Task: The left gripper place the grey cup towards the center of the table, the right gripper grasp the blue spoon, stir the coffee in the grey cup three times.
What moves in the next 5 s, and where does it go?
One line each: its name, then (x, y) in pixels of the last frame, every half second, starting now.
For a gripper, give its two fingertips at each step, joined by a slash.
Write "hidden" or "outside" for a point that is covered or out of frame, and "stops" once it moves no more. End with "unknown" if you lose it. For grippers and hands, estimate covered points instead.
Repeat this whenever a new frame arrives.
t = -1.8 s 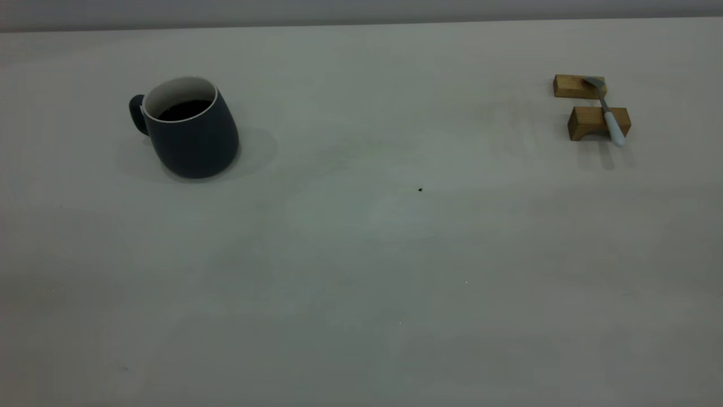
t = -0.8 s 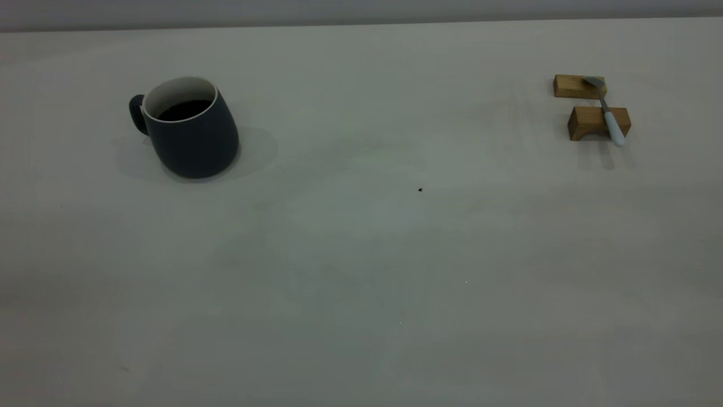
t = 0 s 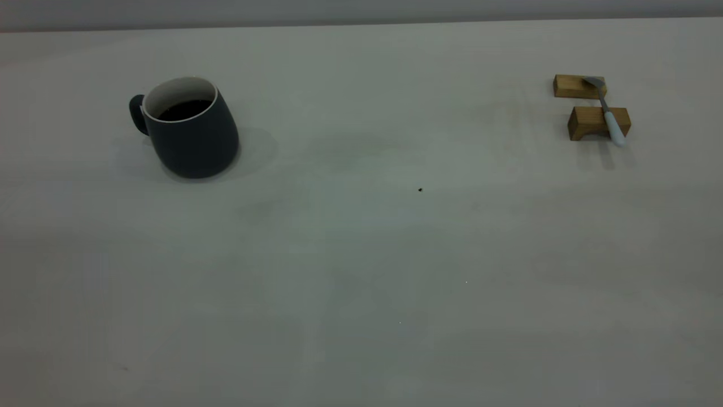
dark grey cup: (189, 127) (189, 127) (189, 127) (189, 127) (189, 127) (189, 127) (188, 128) (210, 130) (298, 133) (339, 143) (364, 148)
robot's left gripper: outside outside outside (56, 10)/(57, 49) (112, 68)/(99, 105) (147, 82)/(131, 117) (147, 104)/(137, 125) (162, 114)/(157, 125) (254, 111)/(250, 123) (306, 126)/(303, 139) (318, 129)/(316, 142)

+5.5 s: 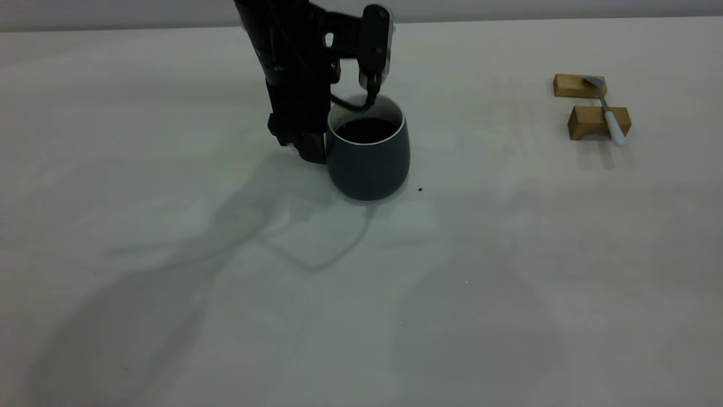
robot's left gripper: (322, 110)/(315, 154) outside/(293, 23) outside outside outside outside outside outside stops

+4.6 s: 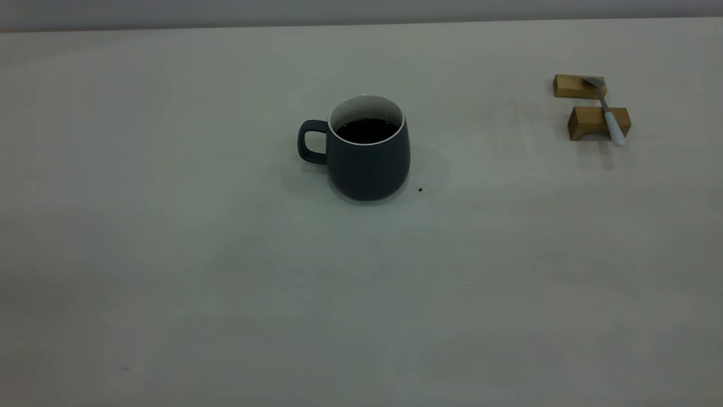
blue-handled spoon: (607, 111) (607, 111) (607, 111) (607, 111) (607, 111) (607, 111) (607, 111) (610, 111) (619, 111) (603, 35) hidden
robot's right gripper: outside outside outside (672, 124)/outside (610, 140)/(662, 130) (589, 143)/(634, 131) (597, 144)/(642, 134) (603, 150)/(646, 141) (617, 143)/(629, 141) (615, 71)/(627, 72) outside

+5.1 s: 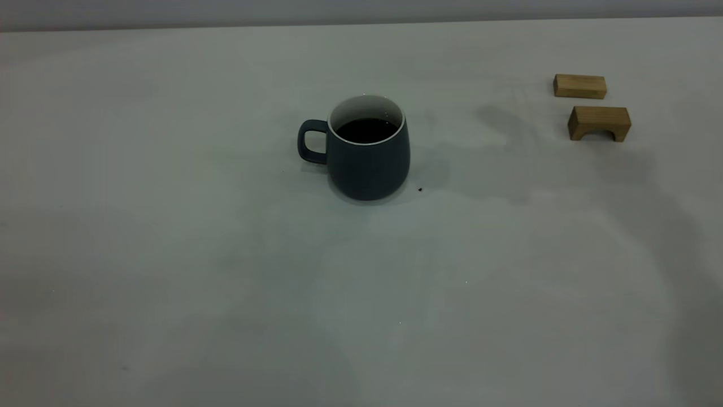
blue-handled spoon: hidden (361, 5) (344, 35) (343, 88) (358, 104) (372, 109) (372, 110) (372, 112) (350, 108) (369, 120) (350, 114)
robot's right gripper: outside outside outside (305, 29)/(303, 38) (338, 57)/(338, 66) (342, 62)/(341, 69) (337, 50)/(337, 60) (343, 69)/(343, 77) (312, 60)/(313, 70) (338, 75)/(340, 85) (322, 71)/(322, 79)

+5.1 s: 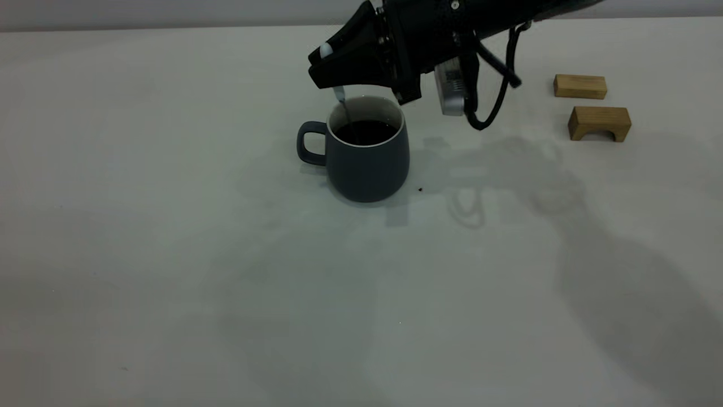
blue-handled spoon: (346, 112) (363, 126) (375, 136) (363, 137) (349, 135) stops
robot's right gripper: (317, 68)/(317, 77) (337, 84)/(338, 94) (344, 101)/(347, 111) (354, 123)/(362, 138) (349, 90)/(383, 141) outside outside outside outside outside outside

